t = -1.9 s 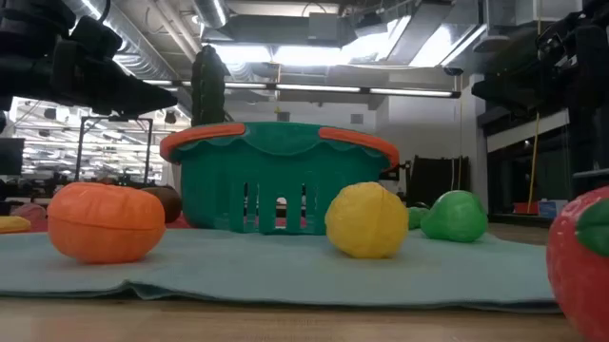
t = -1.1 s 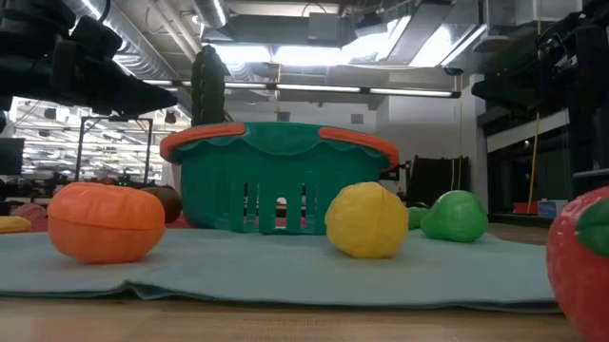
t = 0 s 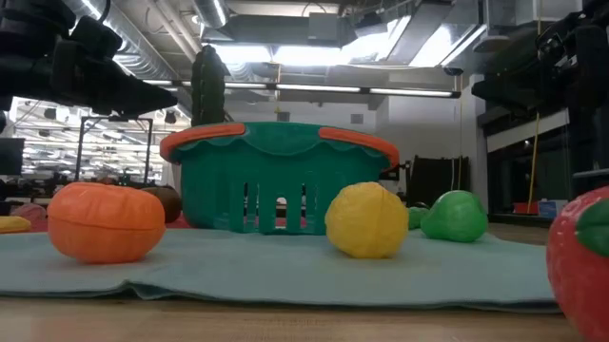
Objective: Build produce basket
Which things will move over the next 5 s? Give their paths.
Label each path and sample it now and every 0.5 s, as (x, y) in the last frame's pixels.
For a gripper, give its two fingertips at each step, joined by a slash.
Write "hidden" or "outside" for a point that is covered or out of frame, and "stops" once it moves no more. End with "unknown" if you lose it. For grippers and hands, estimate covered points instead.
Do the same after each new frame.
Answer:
robot's left gripper: (175, 102)/(169, 98) (175, 102)/(169, 98) (175, 102)/(169, 98) (175, 102)/(169, 98) (176, 100)/(169, 96) (175, 90)/(170, 85) (160, 66)/(160, 66) (158, 76)/(157, 75) (162, 94)/(161, 93) stops
robot's right gripper: (473, 90)/(472, 92) (473, 90)/(472, 92) (473, 91)/(472, 92) (473, 91)/(472, 92) (473, 89)/(472, 90) (476, 82)/(474, 84) (476, 67)/(474, 70) (469, 76)/(462, 83) (502, 109)/(498, 117) (544, 140)/(541, 148) (565, 158)/(565, 166)

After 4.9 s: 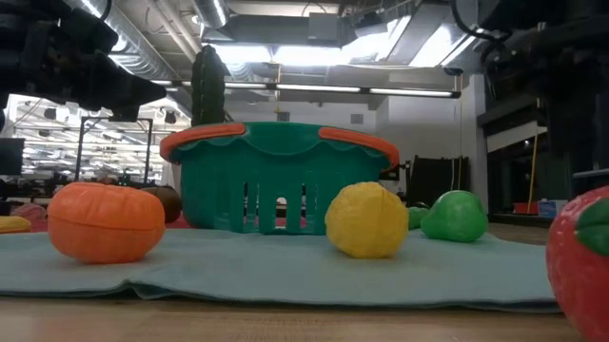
small red toy strawberry: hidden hidden hidden hidden hidden hidden (557, 234) (551, 234) (540, 233) (530, 232) (526, 232)
robot's left gripper: (164, 94)/(162, 93) (165, 96)/(163, 95) (164, 96)/(164, 96) (163, 101)/(163, 101) (163, 102)/(163, 101) (163, 102)/(163, 101) (163, 102)/(163, 101) (163, 102)/(163, 102) (163, 102)/(163, 102) (162, 107)/(162, 106) (162, 107)/(161, 107)
robot's right gripper: (558, 155)/(558, 163) (589, 168)/(585, 174) (605, 192)/(598, 194) (604, 224)/(600, 225) (589, 227)/(586, 227) (571, 223)/(567, 223) (572, 224)/(567, 223) (564, 247)/(552, 242) (543, 243)/(531, 240) (533, 239)/(520, 236) (518, 235)/(507, 232)

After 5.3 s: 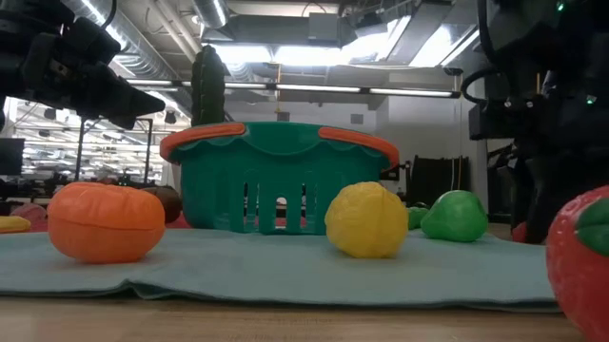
small red toy strawberry: (526, 232) (525, 228) (520, 195) (487, 111) (479, 80) (458, 83) (420, 84) (379, 82) (359, 82) (343, 82) (340, 79)
robot's right gripper: (525, 250)/(513, 246) (525, 256)/(515, 253) (514, 203)/(506, 205) (476, 115)/(472, 121) (470, 68)/(461, 77) (444, 79)/(441, 86) (422, 78)/(419, 84) (369, 82)/(367, 87) (320, 75)/(318, 80) (324, 86)/(321, 90) (333, 83)/(328, 86)

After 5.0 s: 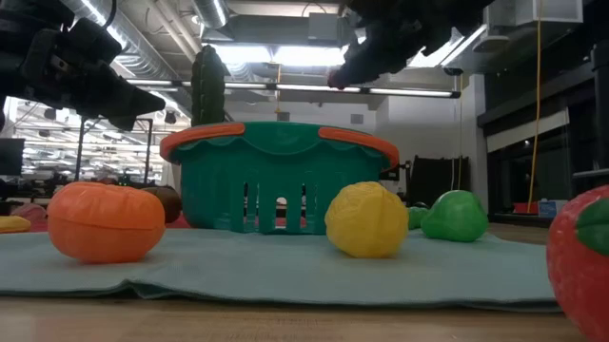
small red toy strawberry: (340, 79) (331, 116) hidden hidden hidden (226, 218) stops
robot's right gripper: (333, 83)/(328, 86) (324, 127)/(319, 129) (312, 160)/(306, 161) (317, 172)/(311, 173) (312, 166)/(303, 168) (311, 150)/(307, 153) (324, 129)/(320, 133) (360, 100)/(356, 105) (387, 102)/(381, 108) (390, 108)/(384, 115) (388, 127)/(381, 133)

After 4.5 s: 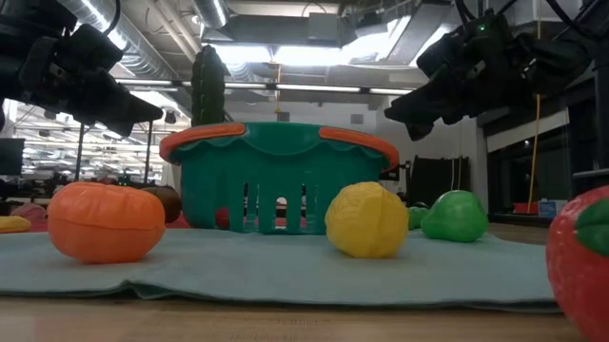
green toy pea pod: (419, 218) (419, 218) (419, 218) (419, 218) (419, 218) (419, 218) (419, 218) (417, 218) (409, 201) (400, 181) (388, 138)
robot's right gripper: (390, 108)/(384, 115) (388, 127)/(381, 133) (403, 166)/(394, 162) (423, 169)/(410, 166) (414, 177)/(402, 172) (415, 200)/(403, 194) (418, 218)/(405, 211) (422, 230)/(408, 223) (414, 225)/(405, 221) (394, 183)/(388, 181) (385, 140)/(384, 141)

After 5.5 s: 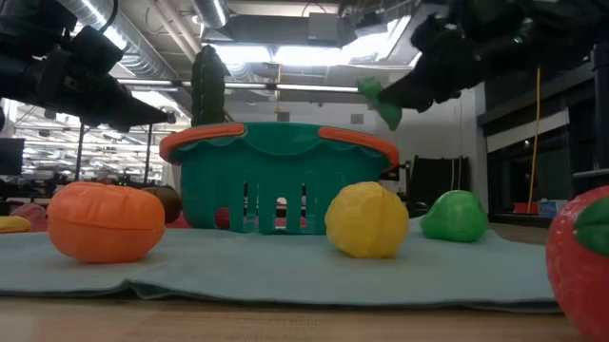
green toy pea pod: (382, 103) (390, 85) (388, 86) (382, 88) (367, 73) (329, 75) (307, 92) hidden hidden (279, 216) (279, 216)
robot's left gripper: (165, 119)/(164, 119) (165, 119)/(164, 119) (165, 119)/(164, 119) (162, 118)/(162, 117) (149, 109)/(149, 109) stops
robot's right gripper: (377, 98)/(375, 103) (392, 76)/(384, 84) (382, 86)/(379, 93) (380, 81)/(377, 87) (362, 74)/(358, 80) (325, 67)/(320, 73) (304, 92)/(301, 97) (286, 138)/(285, 141) (280, 168)/(278, 168) (285, 156)/(283, 158) (329, 117)/(327, 120)

